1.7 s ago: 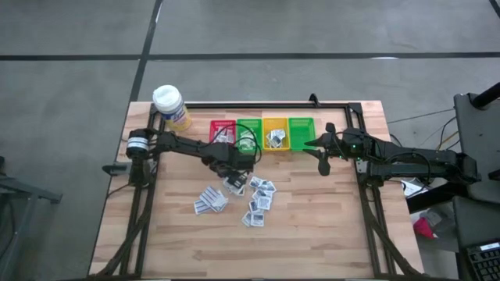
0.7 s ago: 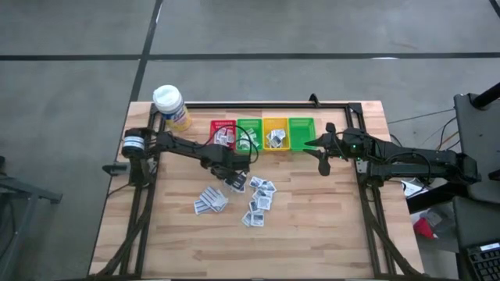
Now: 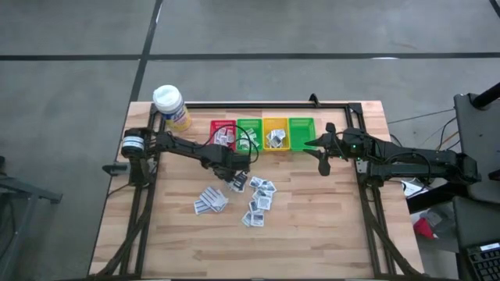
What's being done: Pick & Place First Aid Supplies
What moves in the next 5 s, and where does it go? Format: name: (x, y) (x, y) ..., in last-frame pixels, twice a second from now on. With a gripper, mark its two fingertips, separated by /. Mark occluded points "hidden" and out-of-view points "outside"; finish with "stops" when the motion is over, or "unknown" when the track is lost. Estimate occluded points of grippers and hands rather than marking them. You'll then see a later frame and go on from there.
small white first aid packet: (241, 179) (243, 176) (245, 173) (251, 169) (266, 162) (274, 149) (277, 139) stops
robot's left gripper: (228, 178)/(229, 179) (228, 177)/(228, 177) (228, 174)/(228, 174) (248, 165)/(248, 165) (275, 157)/(275, 157) (271, 148)/(271, 148) (273, 130)/(273, 130) (274, 131)/(274, 131) (273, 132)/(274, 133) (267, 124)/(272, 131) (250, 150)/(256, 156)

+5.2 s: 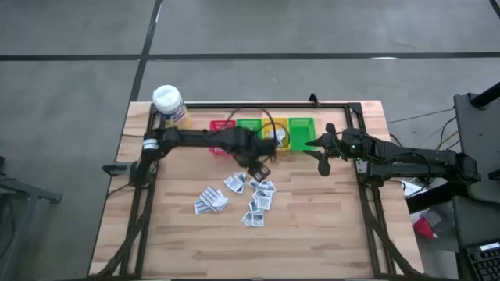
small white first aid packet: (236, 185) (236, 185) hidden hidden hidden hidden hidden hidden hidden (263, 190) (286, 190)
robot's left gripper: (248, 162)/(254, 168) (235, 181)/(243, 187) (236, 185)/(244, 191) (234, 187)/(242, 192) (233, 184)/(241, 190) (233, 184)/(240, 189) (234, 184)/(239, 187) (236, 184)/(239, 186) (239, 183)/(239, 183) (259, 178)/(259, 178) (286, 193)/(286, 193)

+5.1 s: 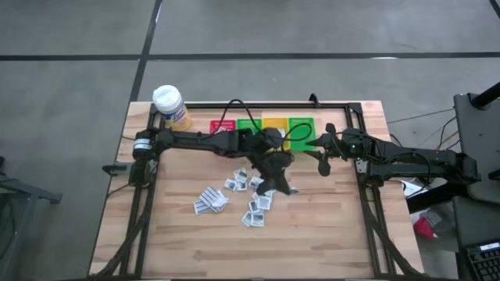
small white first aid packet: (292, 190) hidden (271, 135) (273, 139) stops
robot's left gripper: (289, 193)/(289, 193) (280, 162)/(280, 162) (271, 118)/(271, 118) (276, 127)/(276, 127) (277, 136)/(277, 136) (275, 135)/(278, 138) (270, 134)/(276, 139) (251, 166)/(256, 174) (235, 179)/(234, 189) (232, 179)/(232, 188) (233, 183)/(231, 192)

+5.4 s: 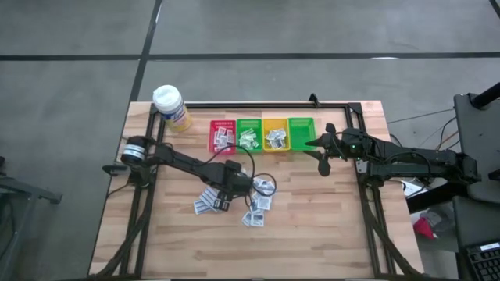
small white first aid packet: hidden hidden hidden hidden (277, 169) (279, 145) stops
robot's left gripper: (233, 185)/(231, 194) (232, 187)/(230, 193) (232, 190)/(232, 190) (233, 192)/(233, 192) (272, 180)/(272, 180) (282, 134)/(282, 134) (281, 134)/(281, 134) (278, 137)/(278, 137) (277, 138)/(277, 138) (278, 138)/(279, 139) (274, 134)/(279, 141)

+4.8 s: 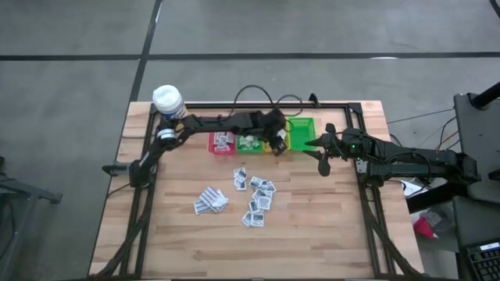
small white first aid packet: (241, 185) (241, 185) (241, 185) hidden hidden hidden hidden hidden hidden hidden (267, 163)
robot's left gripper: (276, 134)/(281, 140) (260, 144)/(266, 151) (249, 167)/(255, 174) (238, 184)/(242, 193) (238, 188)/(240, 198) (244, 186)/(246, 195) (242, 187)/(244, 195) (243, 187)/(244, 193) (245, 192)/(245, 192) (249, 190)/(249, 190) (269, 161)/(269, 161)

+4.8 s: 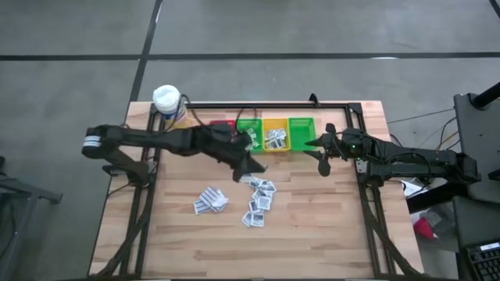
small white first aid packet: (263, 168) (272, 156) (278, 143) (278, 139) (277, 143) (276, 142) (276, 140) stops
robot's left gripper: (263, 170)/(263, 170) (270, 155)/(270, 155) (277, 150)/(277, 150) (281, 132)/(281, 132) (276, 138)/(276, 138) (275, 140)/(276, 141) (276, 133)/(280, 139) (259, 148)/(263, 156) (250, 162)/(252, 170) (248, 164)/(249, 173) (251, 170)/(251, 178)

